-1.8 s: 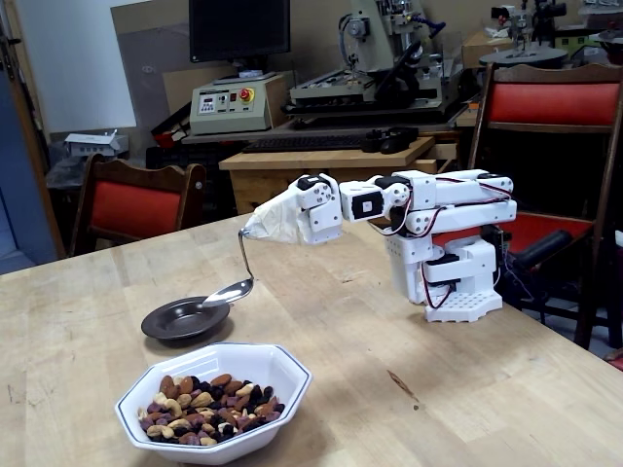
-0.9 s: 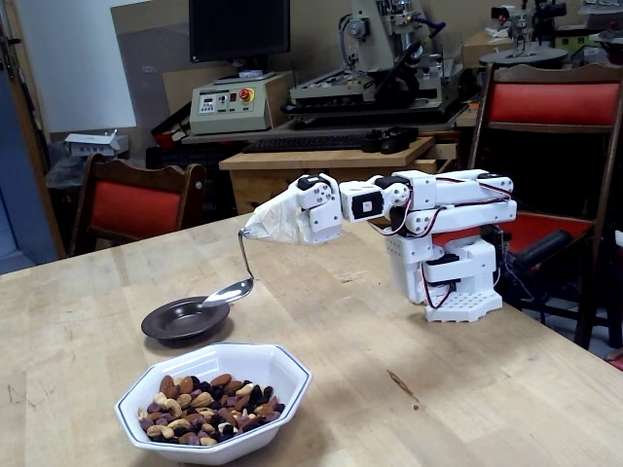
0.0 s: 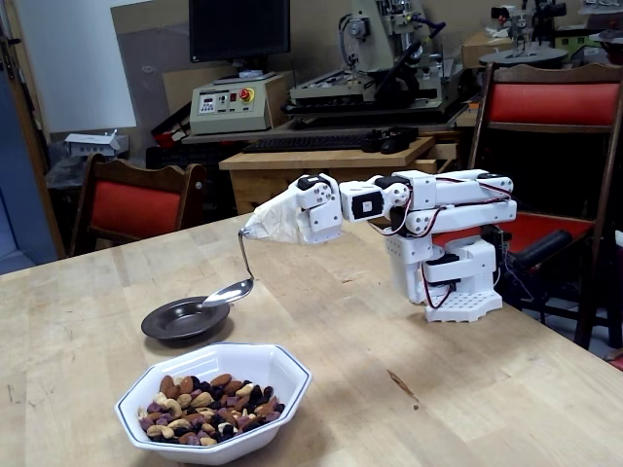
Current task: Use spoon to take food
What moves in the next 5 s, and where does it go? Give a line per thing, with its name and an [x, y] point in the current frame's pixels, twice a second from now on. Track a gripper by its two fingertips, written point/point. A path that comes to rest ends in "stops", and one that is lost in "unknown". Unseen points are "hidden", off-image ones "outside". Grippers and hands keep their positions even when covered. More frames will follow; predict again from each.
bent metal spoon: [235, 282] [235, 282] [235, 282] [232, 271] [227, 277] [225, 265] [223, 296] [226, 327] [249, 355] [261, 374] [247, 377]
gripper: [252, 228]/[252, 228] [252, 228]/[252, 228] [252, 228]/[252, 228] [251, 199]/[251, 199] [245, 218]/[245, 218] [261, 200]/[261, 200] [244, 249]/[244, 249] [248, 285]/[248, 285] [272, 306]/[272, 306] [304, 362]/[304, 362] [245, 340]/[245, 340]

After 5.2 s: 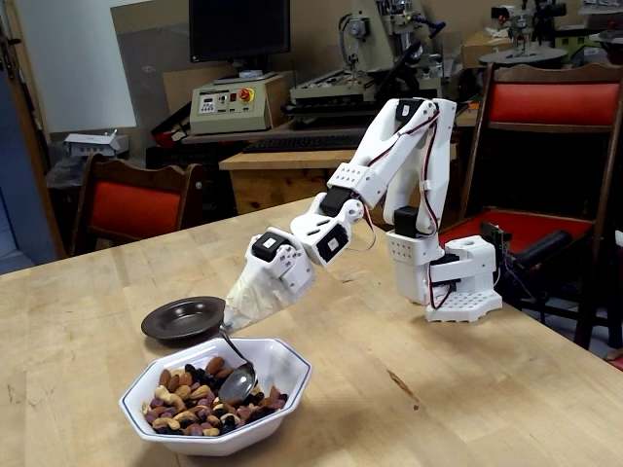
bent metal spoon: [237, 376] [228, 364] [219, 352] [206, 331] [192, 304] [177, 277] [183, 260] [189, 265] [198, 285] [198, 279] [191, 285]
small portion of mixed nuts: [211, 397] [205, 385] [198, 373] [188, 350] [176, 318] [164, 286] [171, 268] [178, 272] [188, 294] [189, 292] [184, 310]
gripper: [221, 321]/[221, 321] [214, 337]/[214, 337] [227, 312]/[227, 312] [232, 253]/[232, 253] [214, 245]/[214, 245] [197, 222]/[197, 222] [199, 210]/[199, 210] [199, 211]/[199, 211] [202, 241]/[202, 241] [202, 245]/[202, 245] [200, 256]/[200, 256]

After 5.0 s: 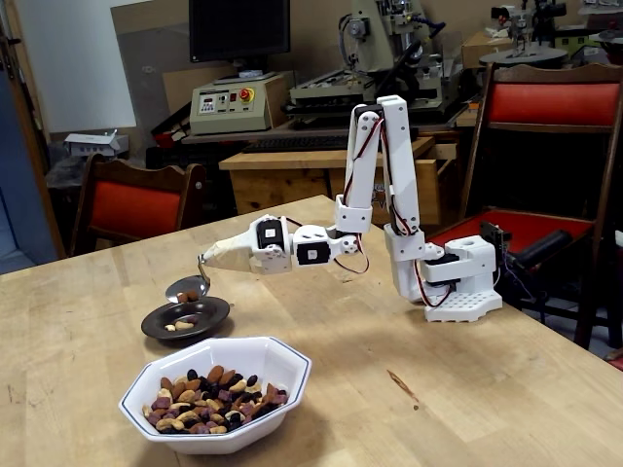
bent metal spoon: [191, 285] [191, 282] [189, 274] [188, 278] [185, 286] [189, 285] [209, 270] [226, 272] [242, 274] [251, 276] [232, 275]
gripper: [200, 256]/[200, 256] [200, 256]/[200, 256] [201, 258]/[201, 258] [201, 257]/[201, 257] [198, 241]/[198, 241] [194, 229]/[194, 229] [217, 205]/[217, 205] [247, 192]/[247, 192] [259, 217]/[259, 217] [270, 201]/[270, 201] [246, 207]/[246, 207]

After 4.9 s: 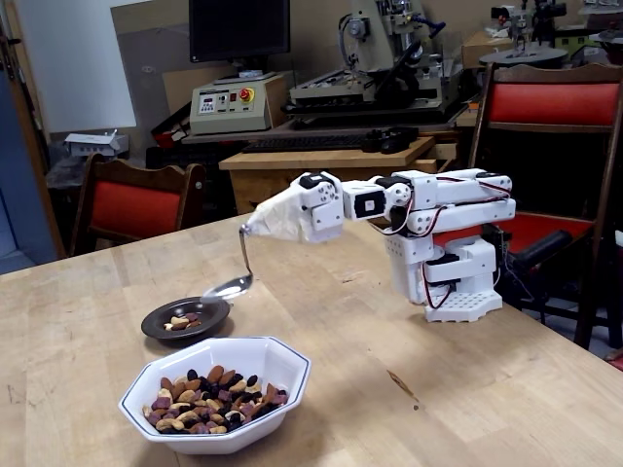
bent metal spoon: [235, 279] [221, 260] stops
gripper: [250, 215]/[250, 215] [243, 199]/[243, 199] stops

